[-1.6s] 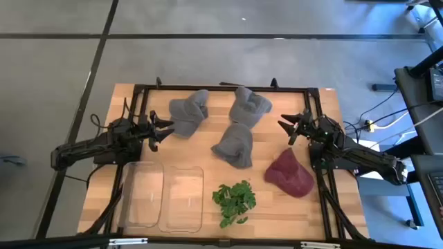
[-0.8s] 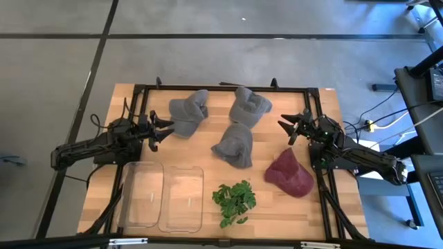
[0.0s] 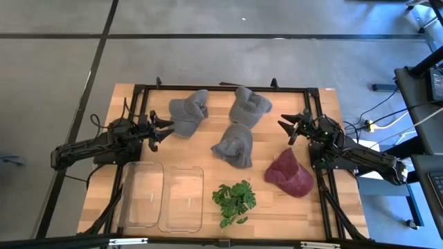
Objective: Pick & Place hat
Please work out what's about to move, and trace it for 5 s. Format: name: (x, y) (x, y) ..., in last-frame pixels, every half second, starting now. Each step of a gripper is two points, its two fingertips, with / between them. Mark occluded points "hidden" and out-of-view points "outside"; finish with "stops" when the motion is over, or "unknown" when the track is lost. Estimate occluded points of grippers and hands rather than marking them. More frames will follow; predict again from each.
robot's left gripper: (175, 124)/(175, 130) (175, 124)/(175, 130) (175, 124)/(175, 130) (175, 124)/(175, 130) (174, 123)/(175, 129) (172, 119)/(173, 125) (171, 115)/(171, 120) (179, 117)/(179, 123) (190, 117)/(191, 122) (197, 114)/(197, 120) (198, 116)/(199, 122)
robot's right gripper: (278, 121)/(281, 116) (278, 121)/(281, 116) (278, 121)/(281, 116) (278, 121)/(281, 115) (278, 120)/(281, 115) (283, 112)/(287, 108) (283, 112)/(287, 108) (281, 109)/(283, 104) (266, 103)/(269, 98) (267, 102)/(271, 97) (286, 120)/(293, 118)

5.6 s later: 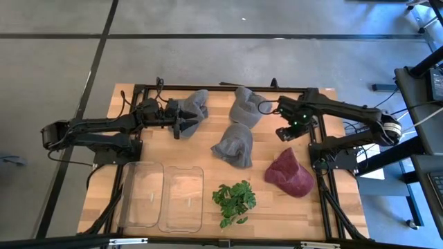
maroon cap: (289, 174) (289, 174) (290, 176) (290, 178) (290, 180) (286, 176) (263, 144) (238, 107) (227, 109) stops
robot's left gripper: (198, 116)/(199, 122) (198, 116)/(199, 122) (198, 116)/(199, 121) (198, 116)/(199, 122) (197, 117)/(198, 123) (198, 114)/(199, 120) (195, 95)/(197, 101) (215, 86)/(217, 96) (220, 97)/(223, 106) (221, 99)/(223, 104) (222, 101)/(222, 102)
robot's right gripper: (288, 141)/(295, 139) (289, 151)/(295, 149) (284, 152)/(291, 149) (287, 157)/(293, 154) (289, 160)/(295, 157) (289, 159)/(289, 159) (264, 123)/(264, 123) (246, 92)/(246, 92) (235, 95)/(235, 95) stops

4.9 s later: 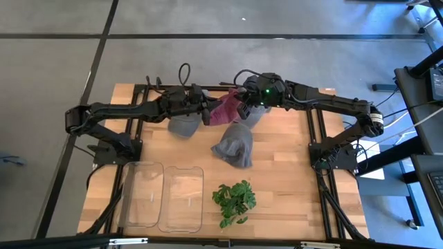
maroon cap: (224, 109) (218, 110) (193, 124) (168, 146) (155, 160) (146, 165) (143, 169) (143, 173) stops
robot's left gripper: (222, 101)/(222, 101) (218, 100)/(218, 100) (192, 114)/(192, 115) (166, 139)/(166, 140) (143, 153)/(143, 153) (147, 157)/(147, 158) (150, 151)/(151, 153) (149, 151)/(151, 154) (168, 122)/(171, 126) (197, 114)/(197, 118) (194, 116)/(195, 120)
robot's right gripper: (235, 95)/(235, 95) (233, 96)/(236, 92) (237, 91)/(241, 82) (241, 85)/(246, 77) (241, 84)/(246, 76) (241, 84)/(246, 76) (241, 84)/(246, 76) (241, 84)/(246, 76) (239, 88)/(243, 80) (236, 93)/(241, 85) (231, 109)/(234, 101)

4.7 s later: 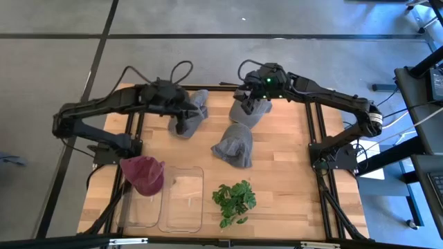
gray cap: (234, 146) (234, 146) (234, 146) (234, 146) (231, 136) (227, 120) (223, 103) (221, 98) (220, 99) (218, 101) (218, 103)
robot's left gripper: (198, 110)/(199, 114) (194, 112)/(195, 116) (193, 113)/(194, 117) (193, 117)/(194, 121) (193, 119)/(194, 123) (196, 106)/(198, 111) (207, 93)/(209, 98) (207, 89)/(210, 94) (205, 89)/(208, 94) (207, 92)/(209, 95) (208, 95)/(209, 95)
robot's right gripper: (234, 97)/(238, 89) (230, 122)/(230, 114) (222, 146)/(220, 139) (222, 150)/(219, 143) (221, 145)/(221, 144) (218, 104)/(218, 104) (223, 77)/(223, 77) (218, 83)/(218, 83) (218, 89)/(219, 89) stops

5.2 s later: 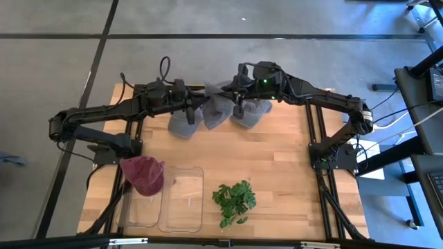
gray cap: (218, 104) (202, 122) (184, 152) (177, 169) (178, 172) (179, 175) (180, 173) (181, 172) (183, 178) stops
robot's left gripper: (209, 96)/(210, 97) (207, 107)/(207, 108) (186, 142)/(185, 142) (178, 159)/(177, 160) (172, 173)/(171, 173) (177, 163)/(177, 164) (185, 151)/(184, 153) (186, 149)/(184, 151) (186, 147)/(183, 153) (193, 116)/(192, 122) (198, 87)/(200, 92)
robot's right gripper: (217, 94)/(218, 92) (235, 84)/(238, 78) (238, 80)/(241, 74) (239, 81)/(242, 75) (238, 80)/(241, 74) (236, 82)/(238, 77) (236, 82)/(239, 77) (236, 82)/(239, 77) (236, 82)/(239, 77) (232, 89)/(234, 84) (228, 98)/(230, 94)

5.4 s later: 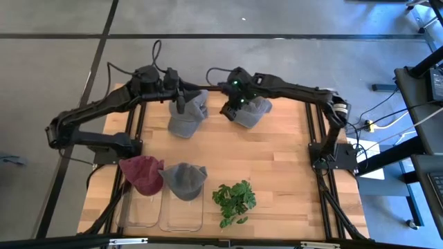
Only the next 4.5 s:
robot's right gripper: (221, 112)/(223, 109) (208, 120)/(211, 118) (213, 122)/(216, 120) (232, 107)/(234, 105) (249, 99)/(252, 97) (253, 95)/(259, 92) (264, 103)/(272, 100) (259, 104)/(265, 102) (261, 105)/(261, 105) (256, 94)/(256, 94)

